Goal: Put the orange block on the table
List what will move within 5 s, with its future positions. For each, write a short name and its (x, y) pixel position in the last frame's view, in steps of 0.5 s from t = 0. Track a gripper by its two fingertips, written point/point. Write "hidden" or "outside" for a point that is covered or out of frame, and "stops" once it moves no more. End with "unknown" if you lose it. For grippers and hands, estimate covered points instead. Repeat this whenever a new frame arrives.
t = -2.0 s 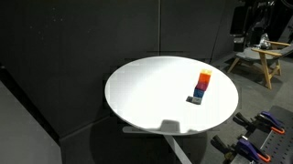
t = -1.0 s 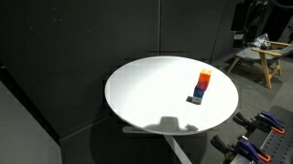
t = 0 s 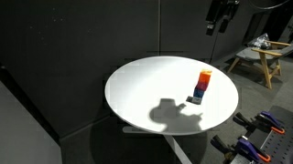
gripper: (222, 33)/(210, 36) (217, 38)/(205, 42) (213, 43)/(202, 47) (212, 42)/(201, 46) (212, 43)/(200, 48) (209, 46)/(198, 50) (209, 47)/(201, 51) (206, 51)/(198, 56) (204, 56)/(197, 61) (207, 59)/(199, 65) (209, 63)/(202, 69)

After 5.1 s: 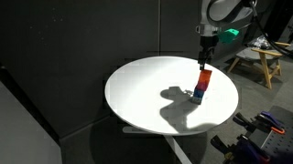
orange block: (205, 77) (205, 77) (205, 77) (205, 77) (205, 77) (205, 77) (205, 77) (205, 76) (207, 74) (208, 71) (214, 68)
gripper: (209, 63)/(203, 70) (208, 65)/(203, 71) (207, 66)/(201, 72) (207, 67)/(201, 73) (207, 67)/(201, 73) (207, 67)/(201, 74) (207, 69)/(201, 76) (207, 74)/(203, 78) (206, 74)/(203, 78) (208, 70)/(205, 74) (214, 67)/(211, 70)

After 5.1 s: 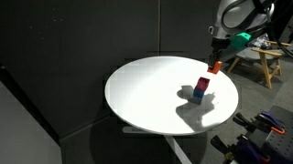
orange block: (215, 67) (218, 67) (218, 71) (217, 73) (217, 76) (216, 78) (214, 80) (212, 83) (210, 85) (208, 88) (208, 88)
gripper: (215, 67)/(211, 70) (218, 66)/(215, 70) (217, 71)/(215, 74) (217, 74)/(216, 78) (217, 76)/(215, 79) (216, 77)/(213, 80) (215, 79)/(211, 82) (212, 82)/(209, 84) (211, 84)/(207, 87) (212, 84)/(206, 87) (212, 82)/(204, 87)

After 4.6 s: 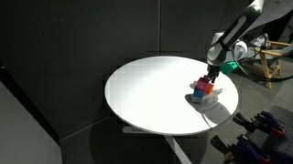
gripper: (212, 83)/(206, 87) (211, 81)/(204, 86) (213, 76)/(206, 81) (212, 72)/(205, 77) (212, 70)/(205, 76) (216, 69)/(209, 76) (220, 68)/(214, 75) (224, 66)/(219, 74) (230, 61)/(224, 69) (234, 55)/(228, 62) (241, 55)/(235, 62)

